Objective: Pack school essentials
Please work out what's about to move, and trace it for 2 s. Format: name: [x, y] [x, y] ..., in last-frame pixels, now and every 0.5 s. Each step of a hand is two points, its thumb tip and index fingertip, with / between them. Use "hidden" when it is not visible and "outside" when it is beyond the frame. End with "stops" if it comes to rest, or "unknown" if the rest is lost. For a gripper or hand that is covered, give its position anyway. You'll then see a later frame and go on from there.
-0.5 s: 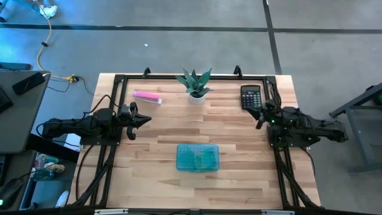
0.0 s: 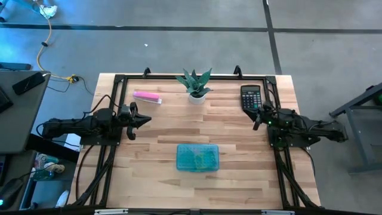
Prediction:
human hand: outside outside [0, 210]/[2, 200] [0, 196]/[9, 185] [0, 196]/[8, 185]

